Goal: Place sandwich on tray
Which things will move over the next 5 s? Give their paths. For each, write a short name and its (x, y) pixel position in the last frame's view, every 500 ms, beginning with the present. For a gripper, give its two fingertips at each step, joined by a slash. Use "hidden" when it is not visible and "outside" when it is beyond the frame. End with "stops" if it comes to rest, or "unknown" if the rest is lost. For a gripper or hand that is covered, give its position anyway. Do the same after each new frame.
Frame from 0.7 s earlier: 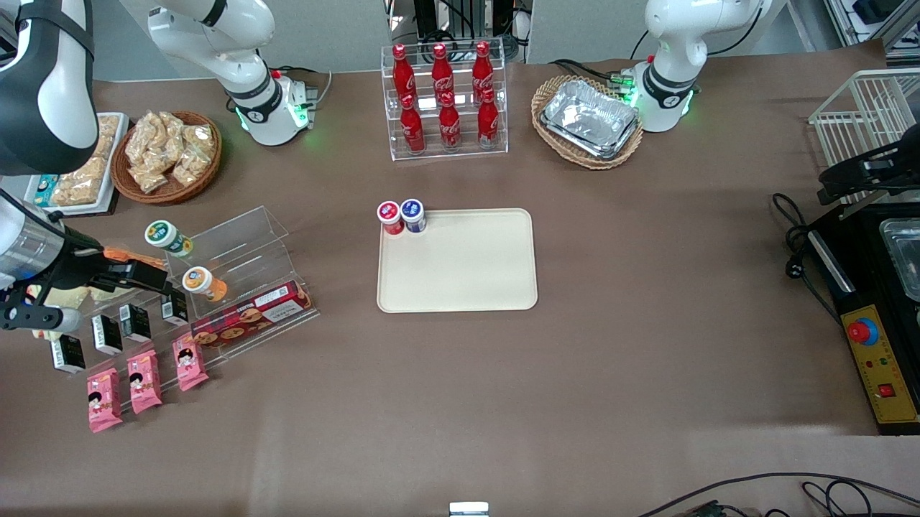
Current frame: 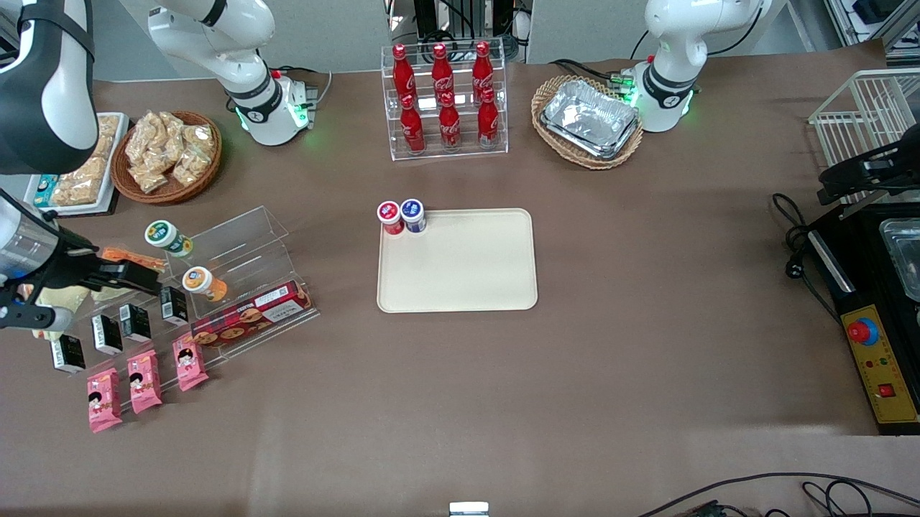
wrapped triangular sandwich: (55, 302) (55, 302) (55, 302) (55, 302) (55, 302) (55, 302) (54, 303) (52, 305) (47, 312) (105, 318) (249, 311)
gripper: (103, 286)/(155, 291) (46, 267)/(101, 278) outside/(12, 266) outside/(4, 281) outside/(28, 288) (14, 283)/(54, 291) (27, 291)/(65, 298) (41, 294)/(62, 298) (22, 301)/(32, 302) (83, 314)/(95, 310) (231, 304)/(240, 295)

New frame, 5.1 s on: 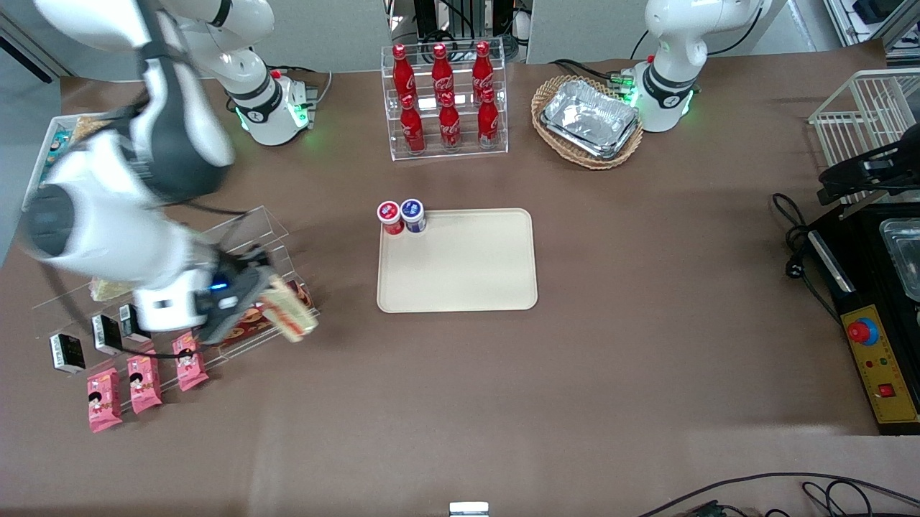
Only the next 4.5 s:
wrapped triangular sandwich: (286, 307) (400, 277) (438, 267) (444, 276) (450, 283) stops
gripper: (264, 299)/(273, 289) (376, 268)/(381, 256) (436, 266)/(437, 254) (443, 279)/(444, 268) (449, 285)/(448, 270) (453, 288)/(452, 262) (451, 300)/(455, 263) (386, 327)/(406, 285) (252, 327)/(295, 293) (170, 300)/(225, 281)

